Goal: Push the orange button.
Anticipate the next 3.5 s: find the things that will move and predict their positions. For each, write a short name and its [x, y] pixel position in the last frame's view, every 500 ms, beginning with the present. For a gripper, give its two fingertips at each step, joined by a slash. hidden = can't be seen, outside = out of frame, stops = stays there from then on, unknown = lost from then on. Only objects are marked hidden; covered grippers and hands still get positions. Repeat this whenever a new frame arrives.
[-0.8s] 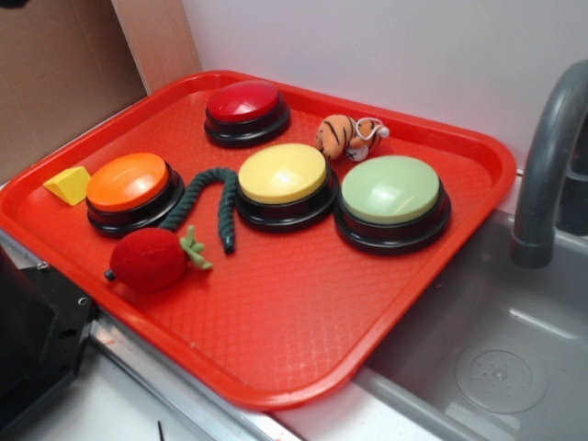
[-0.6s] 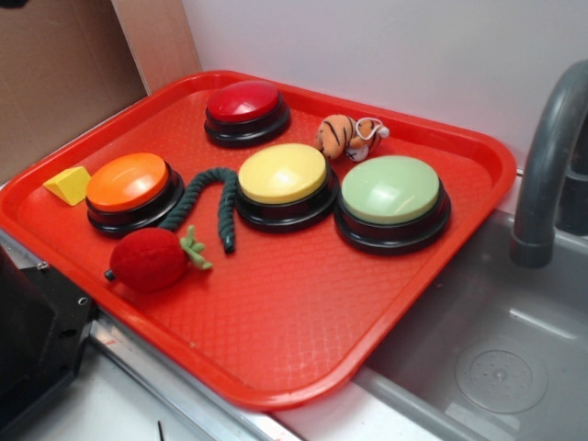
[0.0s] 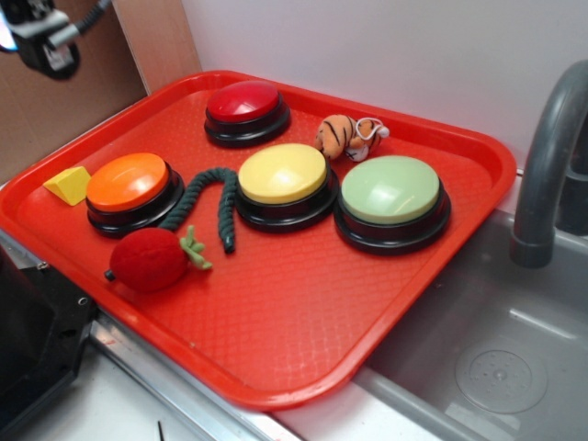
robot's right gripper: [26, 48]/[70, 69] [91, 132]/[118, 164] [111, 156]/[134, 190] [113, 158]/[135, 193] [109, 160]/[131, 194] [99, 148]/[122, 182] [100, 127]/[124, 161] [93, 109]/[118, 145]

